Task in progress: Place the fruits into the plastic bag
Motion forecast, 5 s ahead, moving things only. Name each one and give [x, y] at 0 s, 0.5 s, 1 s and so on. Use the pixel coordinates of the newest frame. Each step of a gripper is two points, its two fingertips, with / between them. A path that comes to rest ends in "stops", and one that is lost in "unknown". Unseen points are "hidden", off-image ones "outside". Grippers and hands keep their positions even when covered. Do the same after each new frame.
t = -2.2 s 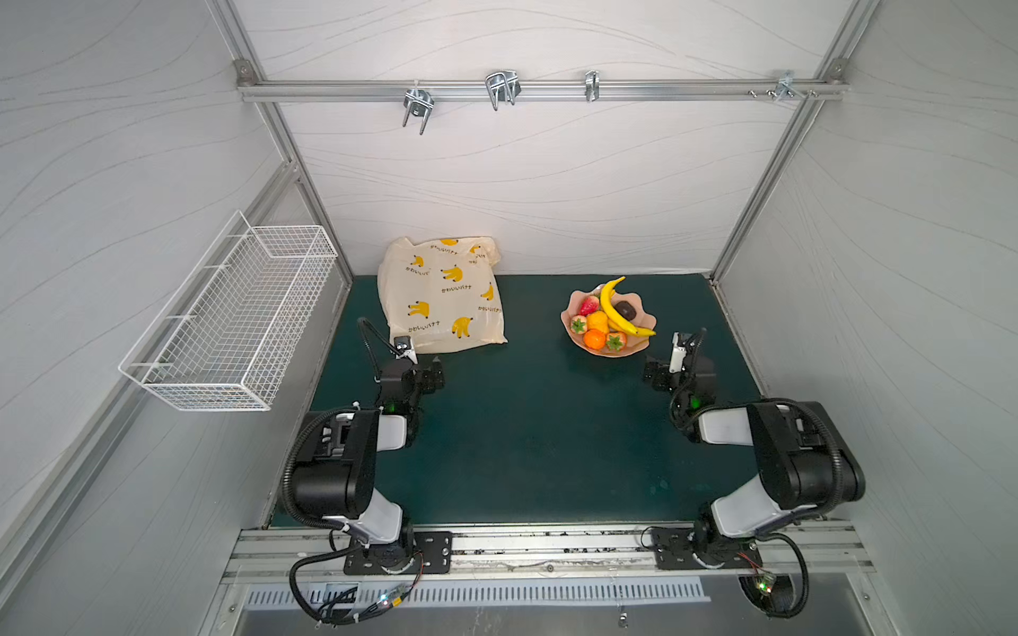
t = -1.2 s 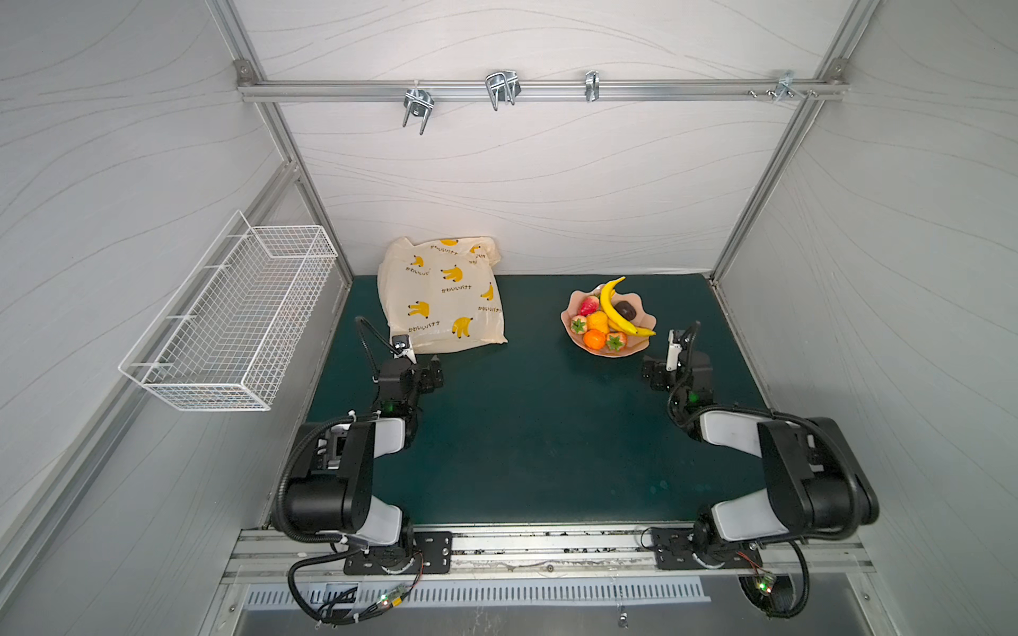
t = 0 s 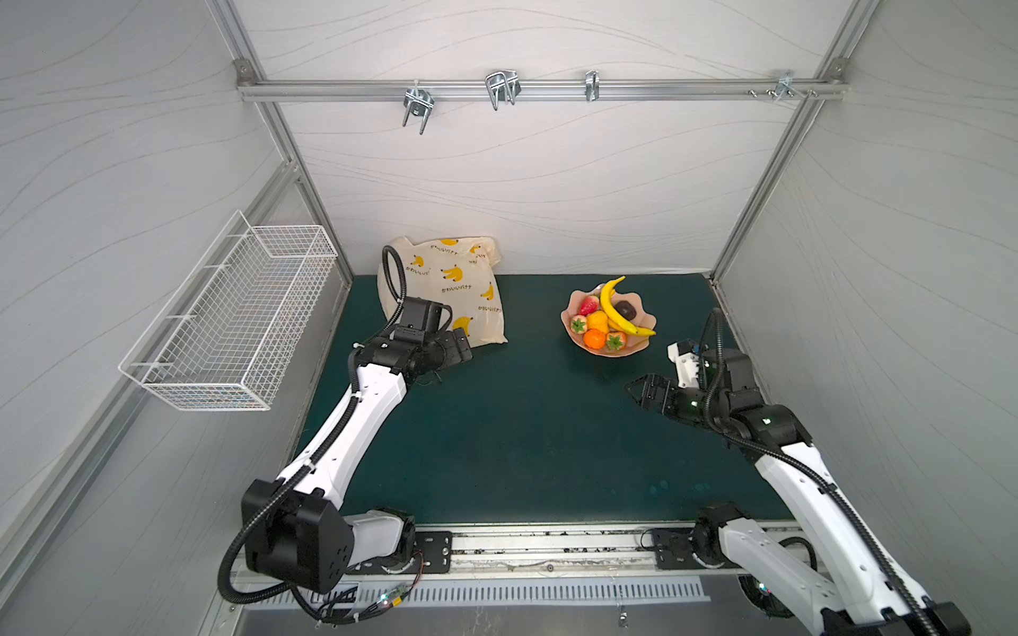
cream plastic bag with banana print: [442, 294] [442, 294] [443, 297] [446, 307] [457, 337] [476, 378] [475, 389] [474, 392] [474, 393] [478, 388] [487, 377]
robot's left gripper: [429, 360]/[465, 346] [442, 360]/[463, 334] [447, 344]/[457, 328] [450, 341]/[450, 341] [457, 370]/[457, 369] [462, 424]/[462, 424] [451, 441]/[452, 440] [448, 441]/[449, 441] [449, 443]/[449, 442] [444, 435]/[444, 434] [426, 403]/[431, 401]
robot's right gripper: [624, 388]/[654, 400] [623, 393]/[652, 403] [620, 393]/[649, 405] [616, 388]/[644, 400] [611, 381]/[639, 393] [585, 373]/[608, 382] [551, 357]/[576, 359] [540, 347]/[560, 347] [532, 354]/[548, 353] [541, 364]/[541, 364] [555, 366]/[556, 366]

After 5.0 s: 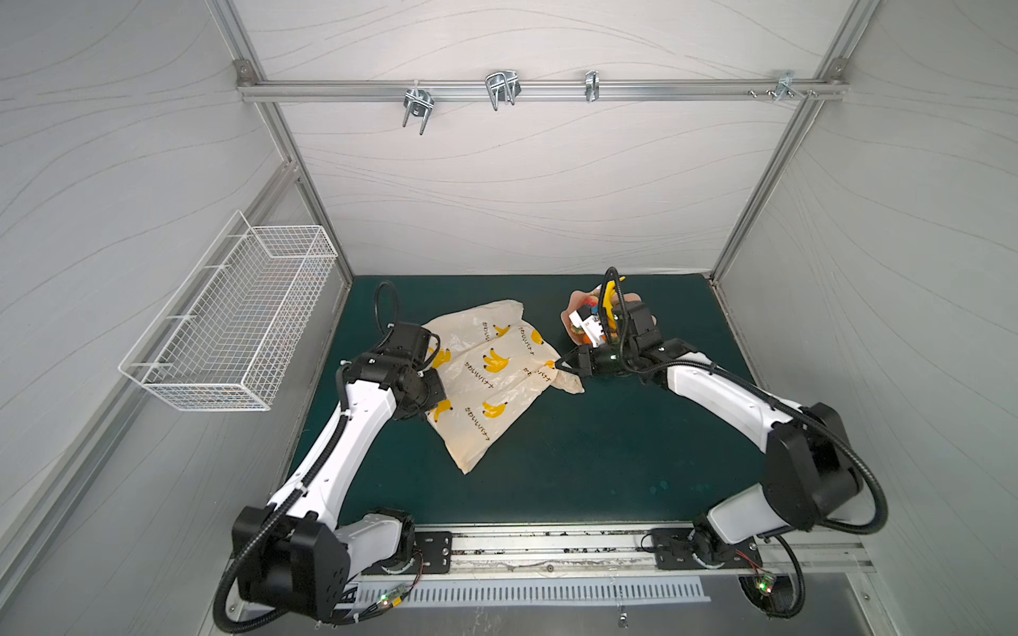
cream plastic bag with banana print: [487, 377] [478, 377] [469, 389] stops
robot's left gripper: [426, 403]/[431, 401] [407, 359]/[435, 346] [402, 353]/[436, 335] [440, 360]/[476, 349] [475, 362]/[512, 363] [508, 383]/[540, 395] [501, 398]/[525, 411] [507, 404]/[513, 407] [495, 384]/[496, 385] [490, 387]/[491, 387] [487, 391]/[488, 391]
robot's right gripper: [555, 366]/[556, 366] [538, 409]/[539, 409] [512, 422]/[520, 425] [515, 404]/[543, 418] [588, 394]/[617, 405] [625, 406]/[657, 413] [629, 403]/[662, 411] [632, 383]/[661, 401] [620, 366]/[644, 393] [626, 336]/[643, 362] [628, 312]/[644, 334]

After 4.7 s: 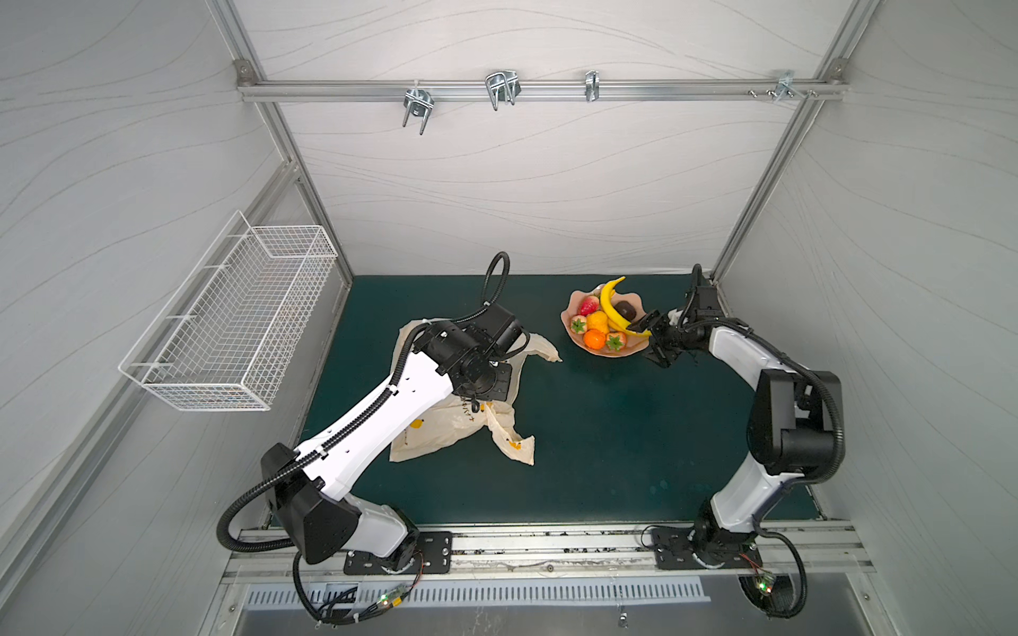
yellow banana: [617, 315] [617, 315] [617, 315] [617, 315] [617, 315] [618, 316] [620, 316] [621, 311] [620, 311] [618, 318] [605, 351]
robot's right gripper: [627, 328]/[642, 353] [621, 307]/[641, 323] [609, 313]/[633, 316] [612, 321]/[631, 321] [612, 321]/[628, 321] [611, 322]/[626, 321] [612, 326]/[622, 326] [614, 311]/[624, 312] [614, 306]/[624, 307] [610, 325]/[619, 328] [600, 360]/[607, 363]

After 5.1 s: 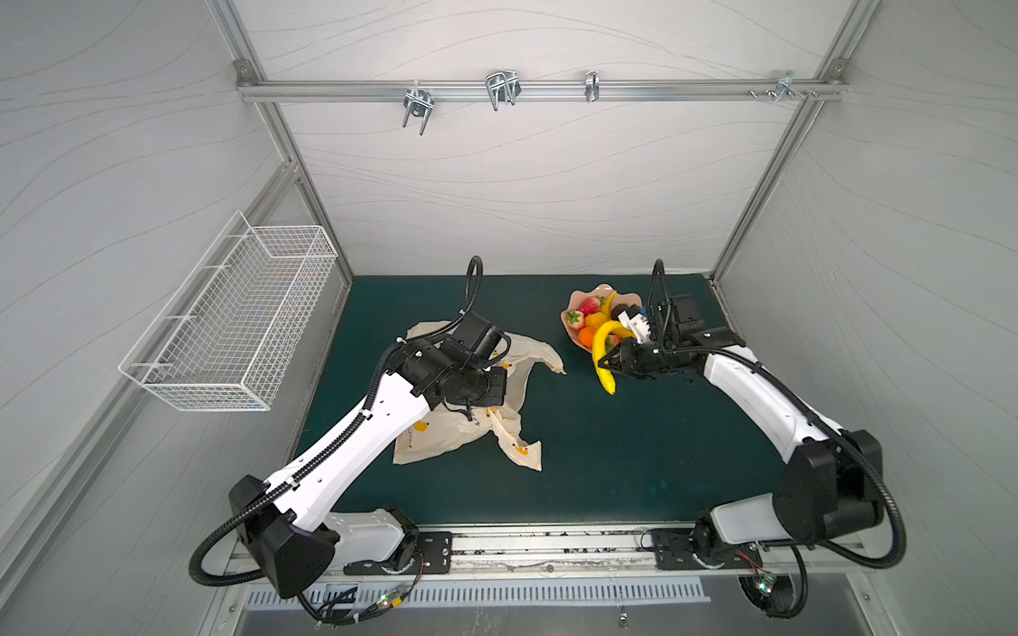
yellow banana: [603, 356] [582, 390] [568, 404] [557, 407] [546, 410] [530, 405] [520, 397] [512, 388] [507, 392] [502, 397] [498, 391]
robot's right gripper: [599, 364]/[605, 367] [584, 400]/[589, 402] [572, 416]/[576, 416] [562, 418]/[566, 418] [549, 419]/[553, 419] [532, 410]/[536, 411] [518, 403]/[522, 404] [510, 392]/[514, 394] [502, 384]/[505, 387] [490, 423]/[493, 426] [477, 410]/[481, 414]

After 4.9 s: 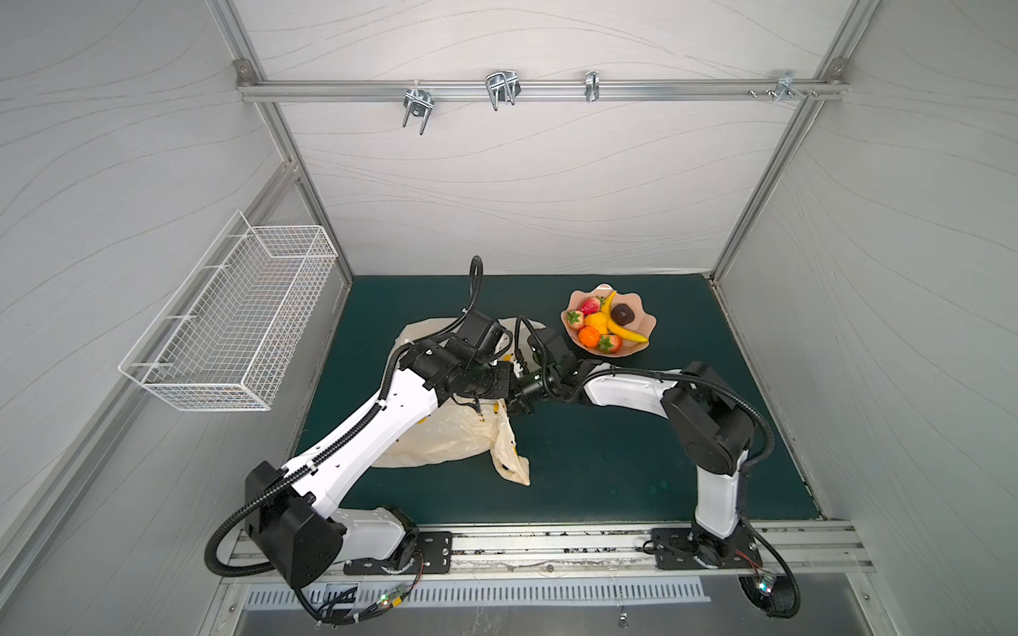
cream plastic bag with banana print: [455, 401] [458, 411] [463, 420] [469, 424] [467, 428] [470, 429] [470, 427] [465, 426] stops
robot's left gripper: [506, 386]/[506, 386] [499, 388]/[499, 388] [525, 389]/[526, 389] [528, 391]/[529, 391] [526, 395]/[526, 395] [525, 397]/[526, 397] [529, 395]/[529, 395] [519, 400]/[520, 400] stops
robot's right gripper: [478, 410]/[482, 414] [471, 414]/[474, 418] [480, 405]/[482, 409] [490, 427]/[493, 431] [481, 442]/[485, 446] [483, 447]/[494, 456] [507, 424]/[519, 437] [524, 397]/[538, 411] [558, 362]/[581, 375] [594, 337]/[623, 347] [599, 337]/[629, 344]

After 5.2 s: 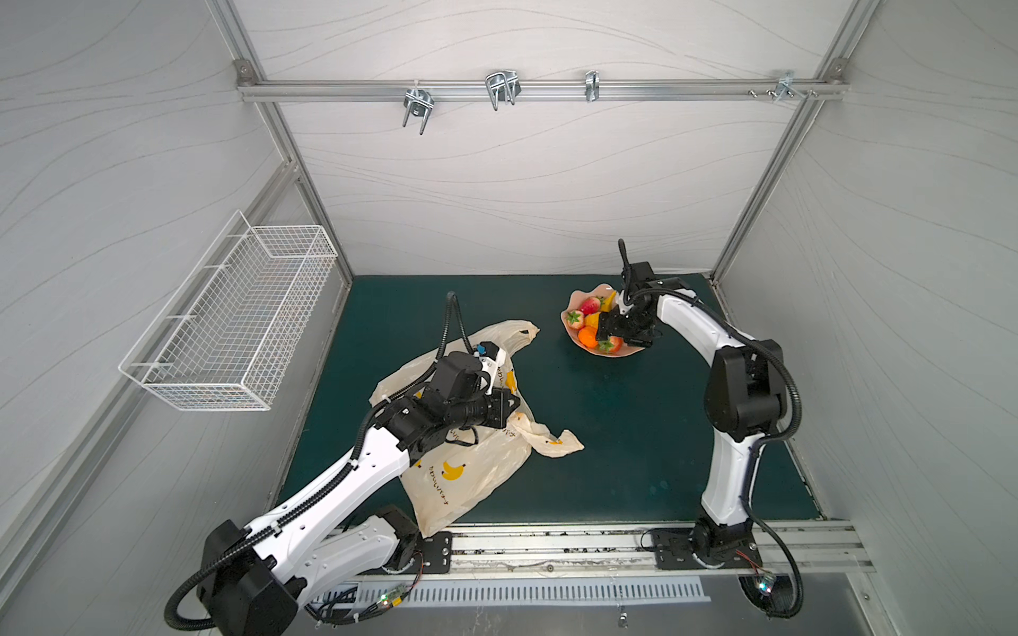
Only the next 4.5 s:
red strawberry with green leaves: [608, 343] [608, 343] [608, 342] [611, 341] [612, 335] [613, 330] [612, 340] [603, 354] [569, 372] hidden
robot's right gripper: [597, 338]/[628, 344] [597, 330]/[626, 334] [598, 339]/[626, 343] [603, 342]/[621, 345] [604, 333]/[622, 336] [606, 316]/[625, 320] [598, 334]/[614, 341] [594, 348]/[606, 359] [557, 362]/[568, 373] [519, 399]/[530, 409]

